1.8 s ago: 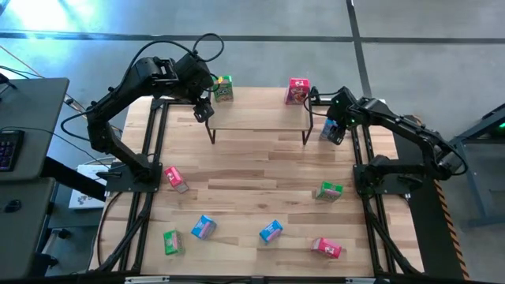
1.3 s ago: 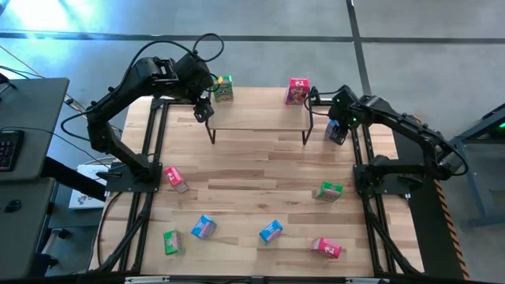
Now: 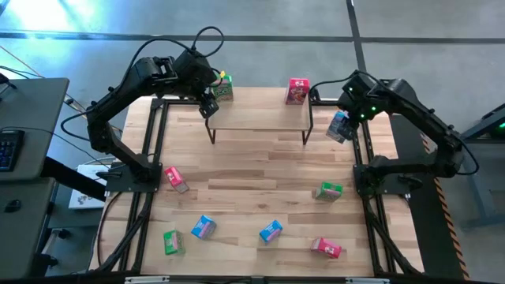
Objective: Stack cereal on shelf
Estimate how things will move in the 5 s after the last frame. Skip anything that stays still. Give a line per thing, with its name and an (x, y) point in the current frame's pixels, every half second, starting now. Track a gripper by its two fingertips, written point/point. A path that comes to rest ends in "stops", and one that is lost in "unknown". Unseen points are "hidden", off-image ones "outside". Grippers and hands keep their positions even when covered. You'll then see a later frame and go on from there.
blue cereal box: (339, 127) (323, 123) (307, 118) (289, 126) (278, 137) (274, 143) (272, 149) (270, 160) (267, 171) (261, 177) (256, 178)
robot's left gripper: (208, 87)/(216, 98) (212, 84)/(219, 95) (219, 95)/(224, 106) (226, 109)/(228, 122) (229, 123)/(231, 136) (231, 131)/(233, 145) (235, 140)/(237, 152) (247, 151)/(247, 163) (254, 159)/(252, 172) stops
robot's right gripper: (342, 126)/(346, 120) (337, 122)/(342, 117) (314, 116)/(319, 110) (292, 126)/(295, 118) (282, 139)/(282, 130) (279, 143)/(278, 135) (278, 149)/(277, 140) (276, 161)/(276, 152) (274, 170)/(275, 161) (267, 178)/(268, 170) (264, 179)/(265, 170)

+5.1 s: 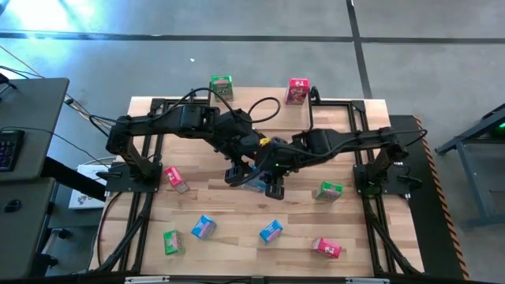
blue cereal box: (255, 177) (252, 177) (251, 177) (249, 177) (250, 177) (250, 179) (251, 179) (260, 166) (268, 132) (267, 99) (266, 88)
robot's left gripper: (256, 160)/(255, 173) (255, 160)/(254, 173) (251, 161)/(250, 174) (251, 161)/(250, 174) (251, 163)/(250, 173) (251, 165)/(250, 174) (251, 165)/(250, 174) (256, 153)/(255, 163) (263, 120)/(263, 129) (258, 82)/(260, 90) (258, 76)/(260, 84)
robot's right gripper: (261, 178)/(262, 170) (259, 177)/(261, 169) (257, 174)/(259, 166) (254, 175)/(256, 166) (254, 175)/(256, 167) (255, 177)/(257, 167) (257, 174)/(260, 163) (271, 161)/(273, 148) (305, 122)/(309, 108) (339, 106)/(345, 92) (342, 113)/(348, 102)

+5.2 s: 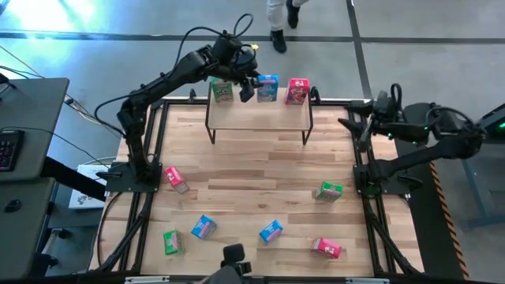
robot's left gripper: (260, 78)/(262, 86) (256, 75)/(258, 83) (254, 75)/(256, 83) (254, 78)/(255, 86) (256, 79)/(257, 87) (256, 79)/(257, 86) (255, 81)/(256, 88) (255, 81)/(256, 89) (252, 80)/(255, 91) (240, 67)/(243, 81) (203, 85)/(210, 99)
robot's right gripper: (338, 119)/(343, 108) (328, 127)/(332, 117) (323, 130)/(328, 120) (319, 134)/(324, 124) (318, 142)/(321, 131) stops

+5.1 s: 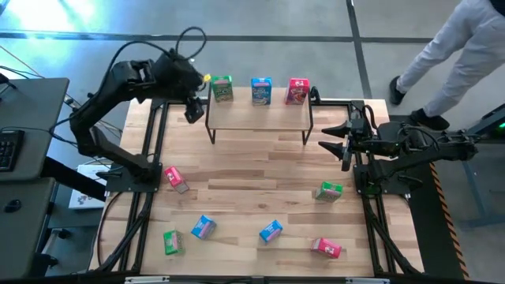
pink cereal box: (177, 179) (177, 179) (177, 179) (177, 179) hidden hidden hidden hidden hidden hidden (210, 157)
robot's left gripper: (198, 90)/(205, 103) (191, 113)/(203, 120) (189, 142)/(203, 144) (176, 166)/(191, 164) (166, 179)/(180, 174) (168, 182)/(181, 176) (167, 182)/(179, 176) (169, 181)/(180, 176) (173, 179)/(181, 177) (187, 167)/(194, 170) (204, 150)/(208, 156)

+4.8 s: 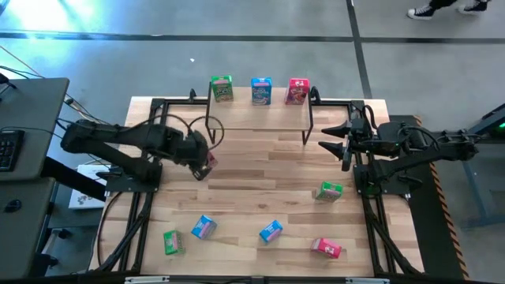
pink cereal box: (205, 159) (217, 153) (225, 148) (228, 149) (229, 159) (231, 166) (233, 172) (235, 177) (236, 177) (239, 176) (242, 175)
robot's left gripper: (198, 156)/(203, 162) (211, 147)/(213, 154) (220, 142)/(220, 150) (224, 145)/(224, 153) (225, 154)/(226, 162) (229, 164)/(231, 171) (230, 169)/(231, 176) (230, 170)/(230, 178) (231, 170)/(230, 178) (235, 170)/(234, 178) (240, 171)/(239, 179)
robot's right gripper: (318, 142)/(321, 131) (318, 142)/(321, 131) (318, 142)/(321, 131) (318, 141)/(321, 130) (320, 132)/(323, 122) (323, 130)/(323, 117) (308, 140)/(308, 125) (275, 151)/(276, 135) (255, 168)/(257, 153) (247, 176)/(249, 162) (245, 177)/(247, 162)

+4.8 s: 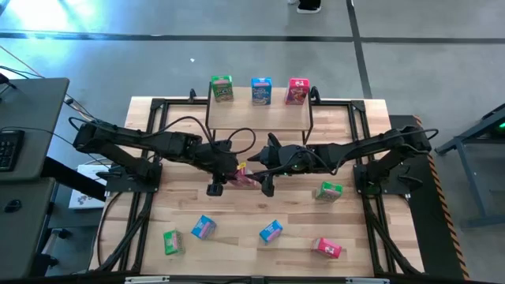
pink cereal box: (241, 175) (244, 174) (245, 174) (245, 174) (246, 174) (248, 174) (254, 171) (273, 152) (301, 126) (309, 116) (305, 113)
robot's left gripper: (237, 171)/(236, 179) (244, 171)/(242, 179) (245, 170)/(244, 179) (245, 170)/(244, 179) (245, 170)/(245, 178) (247, 165)/(248, 177) (246, 163)/(246, 175) (250, 158)/(250, 171) (249, 141)/(252, 153) (251, 128)/(255, 139) (251, 126)/(254, 138)
robot's right gripper: (245, 175)/(248, 161) (245, 175)/(248, 161) (246, 174)/(247, 165) (246, 174)/(247, 166) (246, 174)/(247, 166) (246, 174)/(247, 165) (254, 170)/(256, 161) (273, 152)/(275, 143) (303, 126)/(304, 116) (311, 116)/(313, 107) (311, 113)/(312, 104)

